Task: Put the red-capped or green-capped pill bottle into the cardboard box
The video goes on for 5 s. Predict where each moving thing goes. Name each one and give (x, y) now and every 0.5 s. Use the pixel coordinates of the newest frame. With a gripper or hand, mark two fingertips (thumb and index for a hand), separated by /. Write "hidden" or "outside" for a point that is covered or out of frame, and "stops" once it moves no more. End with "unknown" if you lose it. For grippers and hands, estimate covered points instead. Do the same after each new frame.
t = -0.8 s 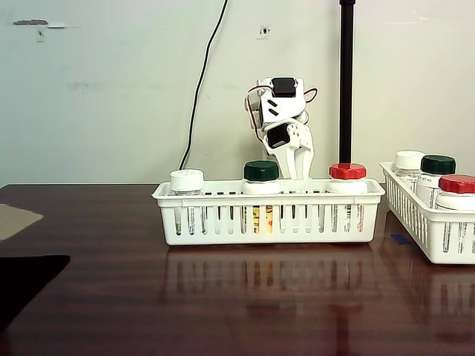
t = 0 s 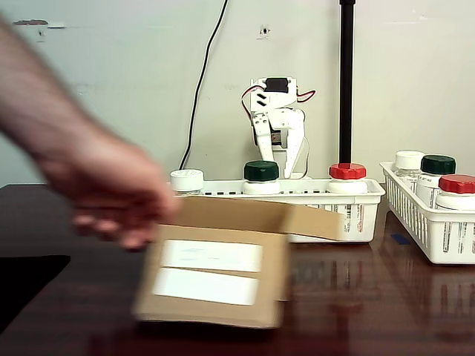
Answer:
cardboard box labeled JOHN: (219, 260) (272, 249) (272, 249) (272, 249) (272, 249) (272, 249) (272, 249) (272, 249) (268, 249) stops
red-capped pill bottle: (347, 200) (347, 200) (347, 200) (347, 200) (347, 200) (347, 200) (344, 200) (346, 199) (351, 182) (351, 146) (299, 145)
green-capped pill bottle: (436, 194) (436, 194) (436, 194) (436, 194) (436, 194) (436, 194) (371, 117) (287, 144) (247, 207) (230, 222) (230, 222)
white robot gripper: (273, 179)/(286, 178) (275, 169)/(286, 170) (271, 113)/(298, 109) (327, 128)/(365, 124) (332, 162)/(376, 155) (329, 178)/(374, 170) (324, 186)/(369, 178) (327, 188)/(367, 180) (337, 168)/(373, 163) (338, 128)/(374, 126) (277, 123)/(321, 122)
human hand: (177, 211)/(154, 236) (203, 194)/(163, 222) outside (49, 31)/(62, 24) (362, 61)/(370, 45) (440, 159)/(459, 150) (362, 104)/(391, 92) (274, 130)/(307, 117) (225, 156)/(261, 148) (43, 111)/(68, 108) outside

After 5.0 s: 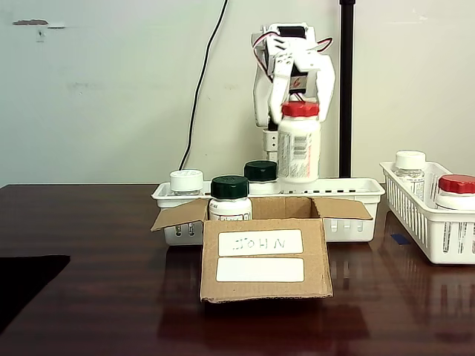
cardboard box labeled JOHN: (264, 249) (264, 249) (264, 249) (264, 249) (264, 249) (263, 250) (114, 239) hidden hidden hidden hidden
red-capped pill bottle: (299, 145) (291, 171) (283, 197) (284, 210) (286, 222) (284, 225) hidden hidden hidden hidden hidden
white robot gripper: (277, 123)/(321, 122) (267, 150)/(313, 148) (258, 177)/(305, 174) (262, 164)/(309, 162) (266, 152)/(313, 151) (278, 135)/(303, 134) (295, 134)/(305, 134) (305, 154)/(315, 153) (313, 184)/(325, 183) (317, 190)/(326, 189) (319, 190)/(324, 189)
human hand: outside outside outside outside (10, 178)/(31, 222) (153, 188)/(148, 223) outside outside outside outside outside

